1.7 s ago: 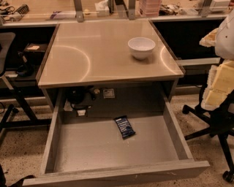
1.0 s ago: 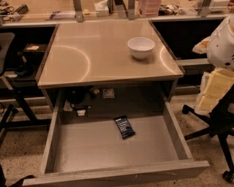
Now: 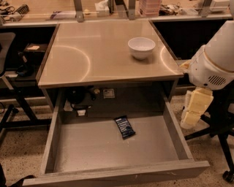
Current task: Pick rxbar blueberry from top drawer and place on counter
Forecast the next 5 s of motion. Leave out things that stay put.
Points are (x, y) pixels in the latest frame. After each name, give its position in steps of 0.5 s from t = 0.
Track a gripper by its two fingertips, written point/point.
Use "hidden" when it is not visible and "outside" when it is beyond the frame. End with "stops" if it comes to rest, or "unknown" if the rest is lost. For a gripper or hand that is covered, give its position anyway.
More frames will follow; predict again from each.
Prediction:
robot gripper with yellow fingers: (185, 127)/(180, 68) (163, 128)/(158, 76) (152, 129)/(146, 80) (146, 131)/(140, 84) (137, 133)/(133, 88) (130, 134)/(127, 92) (127, 136)/(124, 95) (125, 137)/(123, 97) (124, 140)/(121, 101) (125, 140)/(120, 102) (126, 140)/(120, 103)

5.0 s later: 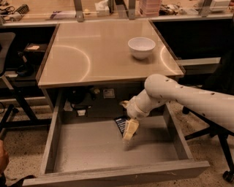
dark blue rxbar blueberry bar: (124, 127) (124, 127) (124, 127) (124, 127) (124, 127) (125, 127) (126, 126) (127, 122) (127, 116) (126, 108) (124, 96)
robot gripper with yellow fingers: (126, 140)/(120, 103) (126, 141)/(120, 105) (126, 143)/(120, 107) (123, 140)/(118, 113) (122, 137)/(118, 116) (121, 136)/(118, 117) (122, 134)/(119, 117) (122, 130)/(121, 112) (120, 124)/(121, 105) (118, 116)/(120, 96) (117, 104)/(120, 86)

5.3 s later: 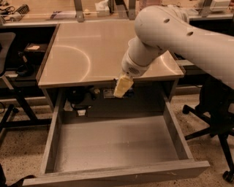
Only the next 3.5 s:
dark blue rxbar blueberry bar: (124, 88) (127, 79) (130, 70) (126, 70) (122, 70) stops
robot gripper with yellow fingers: (117, 96)/(119, 79) (121, 86)/(123, 70) (124, 76)/(127, 61) (121, 76)/(123, 62) (117, 75)/(120, 62) (118, 75)/(120, 62) (118, 75)/(121, 62) (117, 74)/(120, 60)

